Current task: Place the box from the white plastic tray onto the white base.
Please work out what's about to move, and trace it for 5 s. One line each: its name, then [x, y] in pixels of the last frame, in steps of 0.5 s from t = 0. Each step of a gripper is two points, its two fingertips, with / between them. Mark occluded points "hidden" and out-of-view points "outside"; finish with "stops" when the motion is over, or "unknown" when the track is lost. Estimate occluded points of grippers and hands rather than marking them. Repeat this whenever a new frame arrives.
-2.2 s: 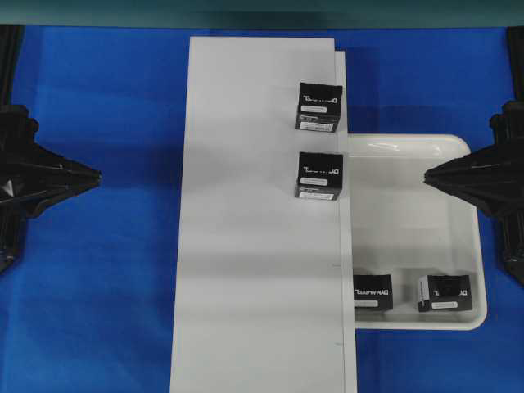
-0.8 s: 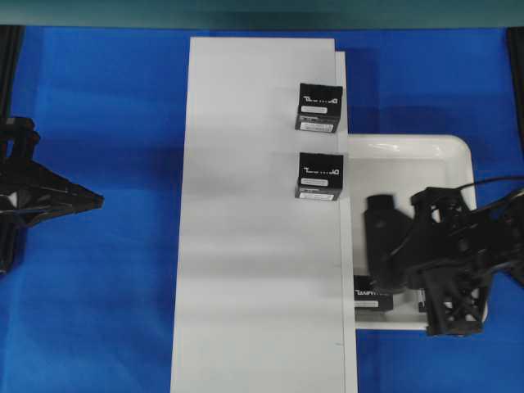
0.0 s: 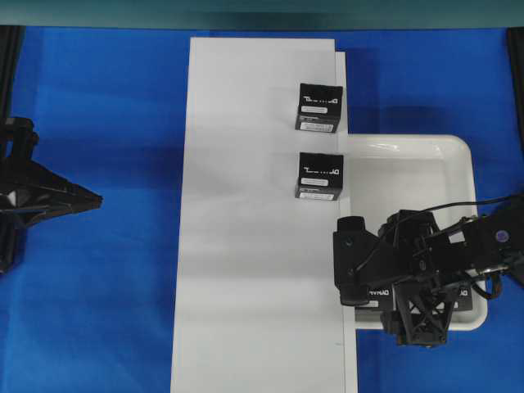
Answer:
black Dynamixel box: [371, 292] [371, 292] [371, 292] [371, 291] [377, 283] [378, 264] [357, 245] [331, 241] [324, 243] stops
robot's right gripper: [385, 325]/[379, 265] [381, 324]/[376, 265] [367, 322]/[363, 266] [370, 319]/[367, 269] [382, 308]/[380, 275] [391, 276]/[391, 239] [351, 256]/[353, 218] [329, 257]/[329, 221] [321, 263]/[322, 227] [318, 268]/[318, 233] [323, 267]/[322, 232]

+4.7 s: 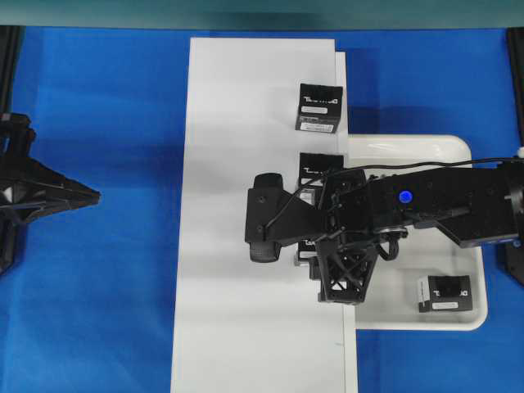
robot's right gripper: [318, 269]/[318, 233] [326, 266]/[325, 231] [324, 265]/[323, 230] [314, 278]/[313, 219] [306, 268]/[306, 204] [319, 250]/[318, 178] [381, 243]/[375, 169] [447, 237]/[436, 163] [473, 237]/[460, 163] [471, 239]/[458, 165] [497, 240]/[481, 169]

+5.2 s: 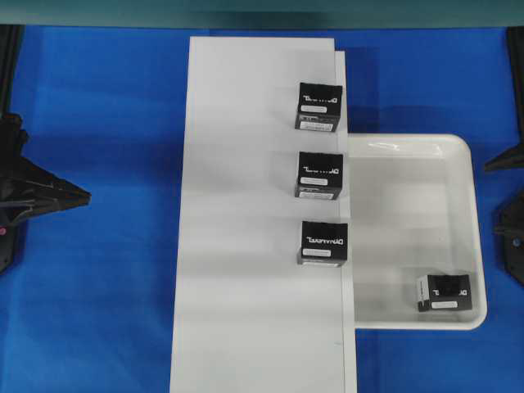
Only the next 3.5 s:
robot's left gripper: [79, 202]/[79, 202] [75, 200]/[75, 200] [68, 194]/[68, 194] [67, 194]/[67, 194] [62, 190]/[62, 190] [63, 189]/[63, 189] [63, 189]/[63, 189] [71, 192]/[71, 192]
robot's right gripper: [506, 235]/[491, 163] [481, 240]/[468, 170] [455, 243]/[443, 172] [461, 245]/[448, 174] stops

